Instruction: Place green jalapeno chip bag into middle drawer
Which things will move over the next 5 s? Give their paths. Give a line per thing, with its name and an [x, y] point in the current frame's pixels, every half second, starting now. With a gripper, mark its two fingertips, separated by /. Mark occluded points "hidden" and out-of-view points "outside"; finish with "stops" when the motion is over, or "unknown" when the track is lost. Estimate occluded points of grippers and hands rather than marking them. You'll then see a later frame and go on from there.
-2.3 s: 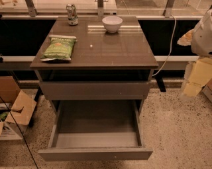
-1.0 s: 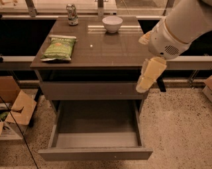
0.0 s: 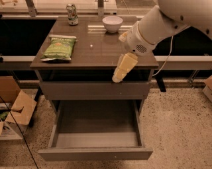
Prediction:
green jalapeno chip bag: [59, 48] [59, 48] [59, 48] [59, 48] [59, 48] [59, 48] [58, 48] [58, 48] [56, 49] [54, 49] [54, 50]
robot gripper with yellow fingers: [116, 81]/[119, 38] [105, 76]/[110, 37] [94, 71]/[100, 36] [83, 68]/[89, 35] [73, 66]/[79, 34] [65, 64]/[71, 35] [59, 64]/[65, 38] [54, 65]/[59, 43] [53, 61]/[57, 47] [54, 57]/[58, 49] [56, 57]/[60, 50]

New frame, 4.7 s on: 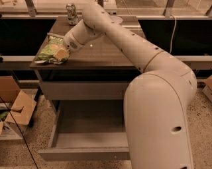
green jalapeno chip bag: [54, 49] [55, 51] [60, 53] [71, 62] [87, 84] [99, 105] [97, 113] [95, 118] [94, 121] [95, 128] [97, 134]
robot gripper with yellow fingers: [55, 57]/[58, 50] [58, 56]/[61, 50] [64, 53]/[66, 49] [79, 62]/[79, 58] [94, 81]/[94, 76] [104, 98]/[103, 95] [103, 107]/[102, 104] [99, 113]/[98, 110] [98, 117]/[97, 114] [99, 123]/[98, 121] [100, 130]/[99, 127]

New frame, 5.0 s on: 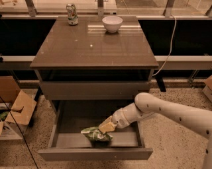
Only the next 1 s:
green jalapeno chip bag: [97, 134] [98, 138] [98, 142]
robot gripper with yellow fingers: [100, 130]/[99, 127] [98, 133]/[100, 124] [96, 136]/[101, 122]

